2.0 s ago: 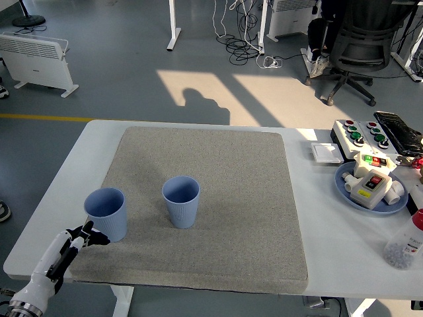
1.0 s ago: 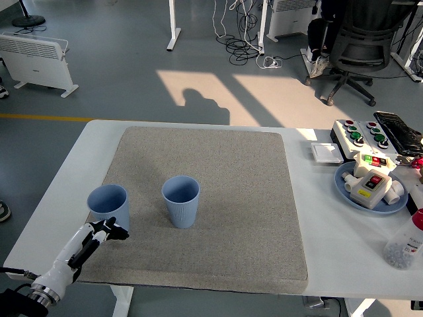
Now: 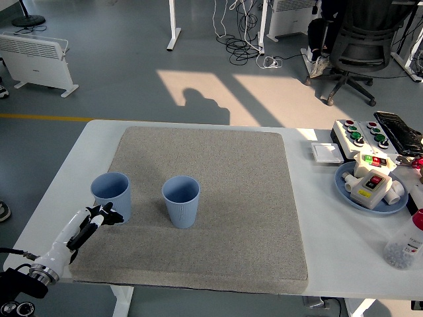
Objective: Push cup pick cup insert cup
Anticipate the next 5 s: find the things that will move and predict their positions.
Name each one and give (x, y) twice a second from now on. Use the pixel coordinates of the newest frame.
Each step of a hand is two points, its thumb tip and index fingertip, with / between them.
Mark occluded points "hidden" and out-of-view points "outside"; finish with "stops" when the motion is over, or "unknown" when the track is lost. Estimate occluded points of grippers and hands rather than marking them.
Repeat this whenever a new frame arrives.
blue ribbed plastic cup: (112, 197) (115, 190) (118, 184) (120, 178) (124, 173) (124, 168) stops
white and black robot hand: (110, 204)/(122, 219) (112, 194)/(124, 209) (118, 188)/(128, 203) (122, 182)/(132, 196) (126, 174)/(135, 188) (126, 168)/(136, 183) (126, 167)/(135, 181) (122, 158)/(130, 171) (138, 157)/(145, 154) (181, 199)/(191, 162) (195, 225)/(211, 177)

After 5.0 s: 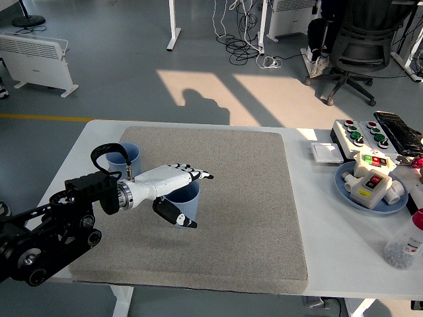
blue ribbed plastic cup: (181, 201) (178, 203) (176, 203) (177, 205) (180, 206) (179, 204) (169, 199) (140, 154) (119, 125) (117, 127) (117, 133)
white and black robot hand: (195, 225)/(211, 177) (183, 217)/(200, 193) (180, 216)/(196, 193) (183, 217)/(197, 198) (189, 217)/(200, 200) (188, 216)/(203, 196) (178, 210)/(192, 192) (150, 165)/(163, 148) (130, 135)/(141, 117) (127, 136)/(136, 119) (127, 141)/(135, 123)

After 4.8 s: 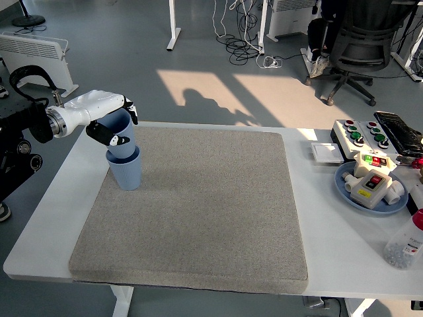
blue ribbed plastic cup: (118, 132) (115, 135) (118, 146) (123, 160) stops
white and black robot hand: (128, 140)/(136, 123) (126, 142)/(134, 124) (126, 144)/(134, 118) (130, 143)/(134, 100) (127, 125)/(116, 87) (53, 139)/(67, 127) (16, 155)/(43, 158) (24, 169)/(51, 169) (28, 173)/(53, 170) (34, 176)/(56, 173) (34, 176)/(54, 173)

